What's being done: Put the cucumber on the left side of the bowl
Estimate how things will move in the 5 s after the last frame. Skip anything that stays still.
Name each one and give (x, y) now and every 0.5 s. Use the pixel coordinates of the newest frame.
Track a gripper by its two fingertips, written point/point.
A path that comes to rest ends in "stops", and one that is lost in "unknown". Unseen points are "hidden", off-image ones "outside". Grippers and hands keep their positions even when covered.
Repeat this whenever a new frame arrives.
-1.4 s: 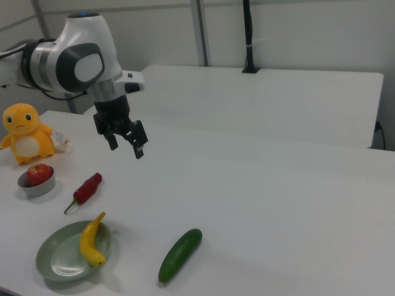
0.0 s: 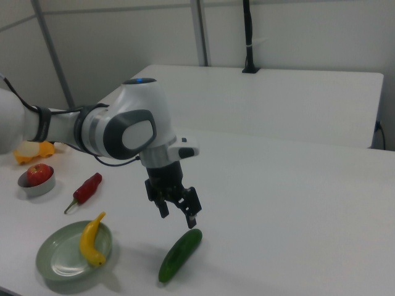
green cucumber: (180, 255) (180, 255) (180, 255) (181, 254) (180, 249) (154, 216) (129, 191) (106, 185) (79, 168) (53, 150) (32, 143)
gripper: (193, 226)/(167, 217) (198, 240)/(171, 233) (198, 252)/(172, 244) (196, 251)/(181, 246) (197, 247)/(183, 243) (188, 208)/(175, 205) (142, 188)/(130, 184) (121, 186)/(110, 182) (105, 167)/(95, 163) (72, 147)/(63, 142) (42, 139)/(33, 133)

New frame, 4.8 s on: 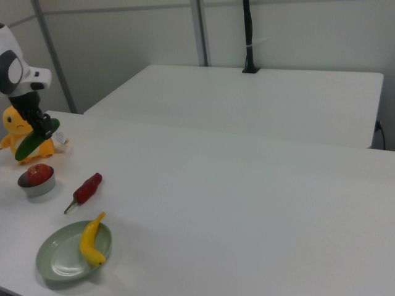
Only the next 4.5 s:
green cucumber: (36, 139) (23, 150) (10, 160) (9, 167) (14, 171) (19, 176) stops
gripper: (48, 138)/(39, 132) (31, 145)/(22, 140) (16, 155)/(6, 151) (20, 165)/(10, 161) (25, 166)/(14, 162) (31, 165)/(13, 159) (46, 147)/(28, 141) (69, 135)/(50, 131) (103, 139)/(82, 134) (129, 151)/(109, 142)

